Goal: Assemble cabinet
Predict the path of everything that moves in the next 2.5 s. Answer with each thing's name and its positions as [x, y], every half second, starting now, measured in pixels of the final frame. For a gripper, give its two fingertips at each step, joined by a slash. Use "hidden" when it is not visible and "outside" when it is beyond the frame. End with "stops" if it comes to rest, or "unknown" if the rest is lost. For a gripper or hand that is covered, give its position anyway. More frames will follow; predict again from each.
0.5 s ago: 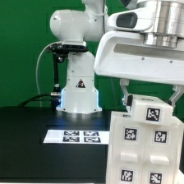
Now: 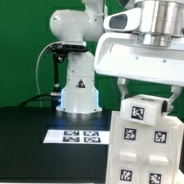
white cabinet top: [145, 109] [149, 111] [151, 111] [152, 111] [150, 111] [148, 111]
white cabinet body with doors: [143, 155] [146, 157] [147, 158] [148, 158] [146, 158] [145, 158]
gripper: [130, 105]/[162, 111] [135, 106]/[155, 112] [139, 106]/[150, 113] [140, 106]/[148, 112] [150, 86]/[165, 89] [150, 82]/[167, 83]

